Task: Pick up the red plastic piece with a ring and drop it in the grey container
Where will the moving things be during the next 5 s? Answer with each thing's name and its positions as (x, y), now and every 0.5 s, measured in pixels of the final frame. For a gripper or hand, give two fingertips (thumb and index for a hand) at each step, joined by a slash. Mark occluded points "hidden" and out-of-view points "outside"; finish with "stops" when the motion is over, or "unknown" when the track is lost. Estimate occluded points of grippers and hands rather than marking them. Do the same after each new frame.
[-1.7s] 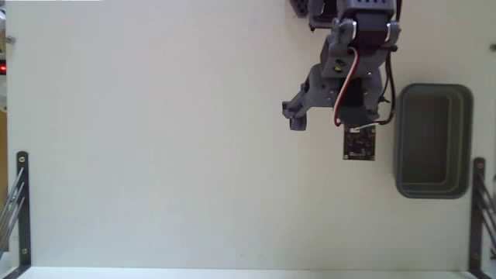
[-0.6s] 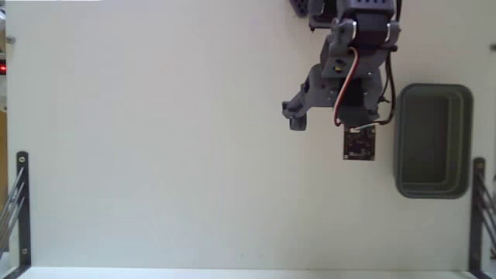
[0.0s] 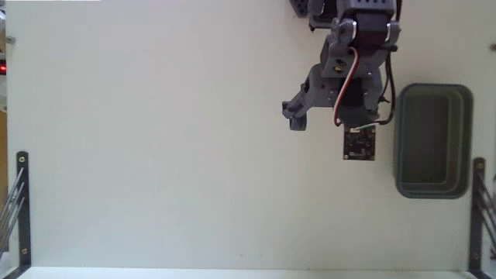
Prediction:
red plastic piece with a ring: hidden hidden (210, 38) (218, 57) (220, 61) stops
human hand: outside outside (227, 43)/(195, 43) (239, 56)/(202, 59) outside outside outside outside outside outside outside

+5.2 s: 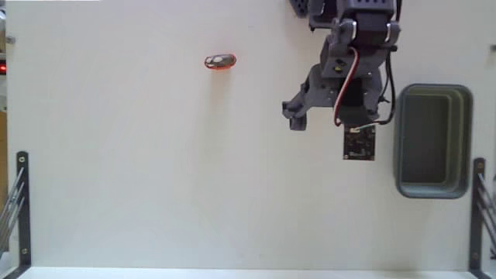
gripper: (338, 117)/(338, 55) (338, 117)/(338, 55) (338, 117)/(338, 55) (325, 117)/(332, 55) (313, 115)/(325, 55) (300, 111)/(319, 54) (286, 107)/(312, 52) (273, 100)/(306, 50) (259, 92)/(299, 46) (247, 82)/(293, 42) (236, 71)/(287, 37)

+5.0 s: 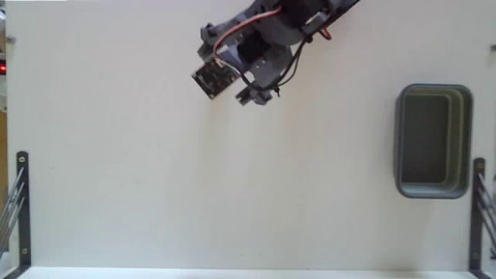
gripper: (236, 71)/(287, 37) (227, 60)/(282, 32) (224, 56)/(280, 30) (224, 56)/(280, 30) (224, 56)/(280, 30) (228, 54)/(284, 28) stops

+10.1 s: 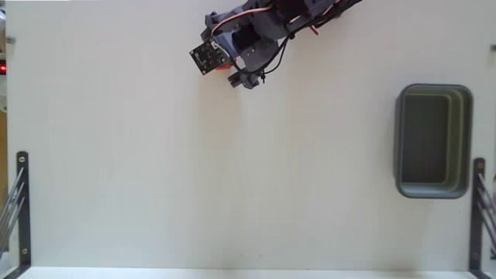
gripper: (232, 58)/(279, 36) (231, 58)/(277, 37) (231, 59)/(274, 39) (231, 59)/(271, 40) (230, 59)/(268, 42) (230, 60)/(265, 43) (230, 60)/(262, 45) (229, 60)/(259, 46) (229, 61)/(256, 48) (229, 61)/(253, 49) (229, 61)/(250, 51)

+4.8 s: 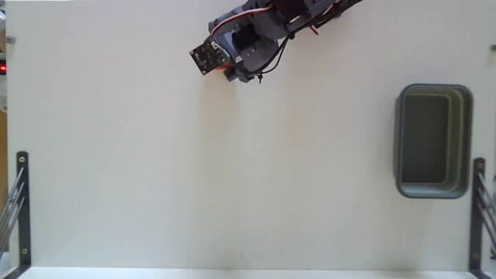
gripper: (229, 61)/(252, 50) (228, 61)/(248, 52) (228, 61)/(246, 53) (228, 61)/(243, 55) (228, 61)/(240, 56) (228, 61)/(237, 57) (229, 61)/(234, 58) stops

